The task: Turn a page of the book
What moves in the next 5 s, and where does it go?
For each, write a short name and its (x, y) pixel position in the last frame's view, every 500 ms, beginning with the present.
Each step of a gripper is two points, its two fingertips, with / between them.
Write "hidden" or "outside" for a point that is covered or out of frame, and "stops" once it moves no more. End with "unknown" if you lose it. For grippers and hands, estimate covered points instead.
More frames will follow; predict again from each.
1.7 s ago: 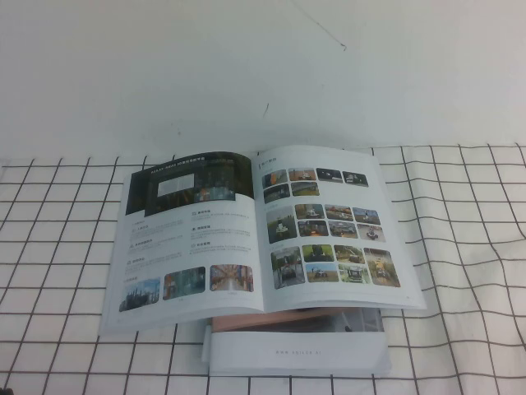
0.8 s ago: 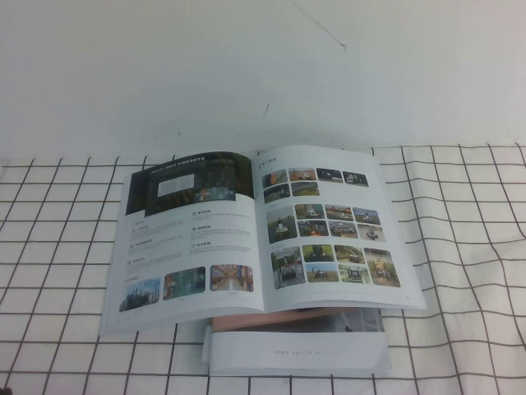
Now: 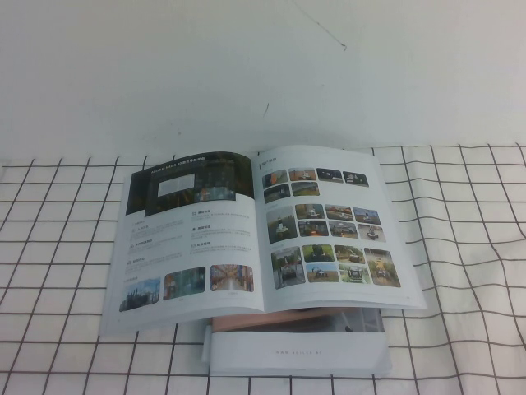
robot's left gripper: outside outside outside outside (53, 338)/(53, 338) (94, 273)/(94, 273) (129, 264)/(129, 264) (141, 278)/(141, 278) (146, 288)/(146, 288) (213, 224)/(213, 224) (221, 245)/(221, 245)
robot's right gripper: outside outside outside outside outside outside (513, 281)/(513, 281) (421, 253)/(423, 252) (374, 227)/(397, 225) stops

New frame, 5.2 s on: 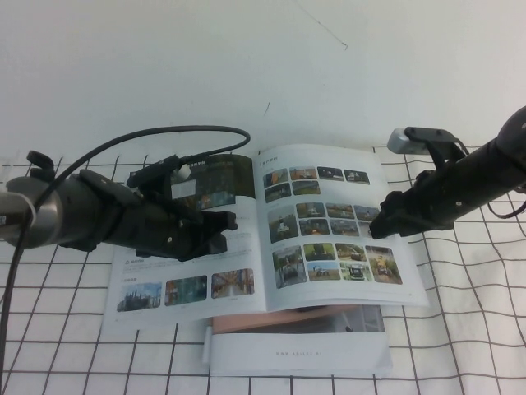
book page with photo grid and blank back: (332, 224) (326, 222) (326, 222) (333, 223) (333, 223) (329, 220) (319, 212) (330, 221) stops
robot's right gripper: (374, 232)/(398, 230) (368, 245)/(390, 244) (341, 240)/(358, 244) (353, 208)/(372, 209) (380, 231)/(404, 234) (378, 237)/(403, 240) (351, 230)/(371, 237) (326, 190)/(341, 200) (376, 235)/(397, 234) (376, 237)/(399, 237) (337, 218)/(355, 228)

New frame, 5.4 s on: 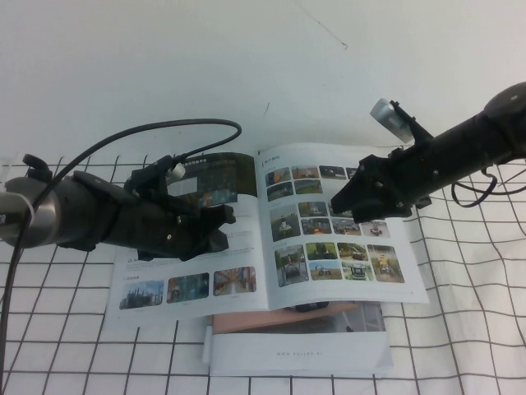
book page with photo grid and blank back: (333, 223) (333, 223) (332, 222) (323, 214) (302, 201) (294, 191) (303, 186) (308, 179) (292, 167) (257, 161) (210, 201)
robot's left gripper: (227, 247)/(227, 247) (227, 247)/(227, 247) (227, 246)/(227, 246) (227, 246)/(227, 246) (227, 246)/(227, 246) (227, 246)/(227, 246) (226, 208)/(226, 208) (270, 244)/(270, 244) (358, 290)/(358, 290) (293, 248)/(293, 248) (234, 281)/(234, 281)
robot's right gripper: (334, 206)/(352, 215) (391, 237)/(415, 236) (383, 243)/(407, 243) (361, 238)/(383, 242) (333, 222)/(350, 230) (303, 174)/(314, 187) (302, 147)/(311, 161) (301, 146)/(309, 159) (287, 139)/(295, 153) (259, 140)/(267, 151) (261, 155)/(268, 157)

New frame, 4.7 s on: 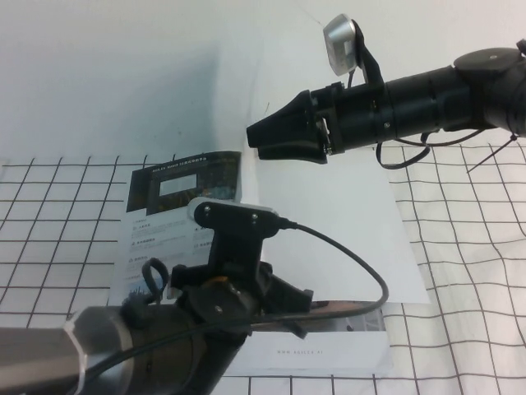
book page with photo grid and blank back: (238, 160) (191, 228) (191, 230) stops
robot's left gripper: (259, 265)/(259, 265) (224, 294)/(224, 294) (242, 309)/(242, 309) (279, 293)/(279, 293) (257, 322)/(258, 322) (145, 252)/(145, 252) (88, 296)/(88, 296) (59, 264)/(59, 265) (63, 268)/(63, 268) outside outside
robot's right gripper: (252, 137)/(260, 147) (297, 194)/(302, 192) (339, 252)/(339, 252) (308, 195)/(308, 195) (439, 187)/(439, 187) outside outside outside stops

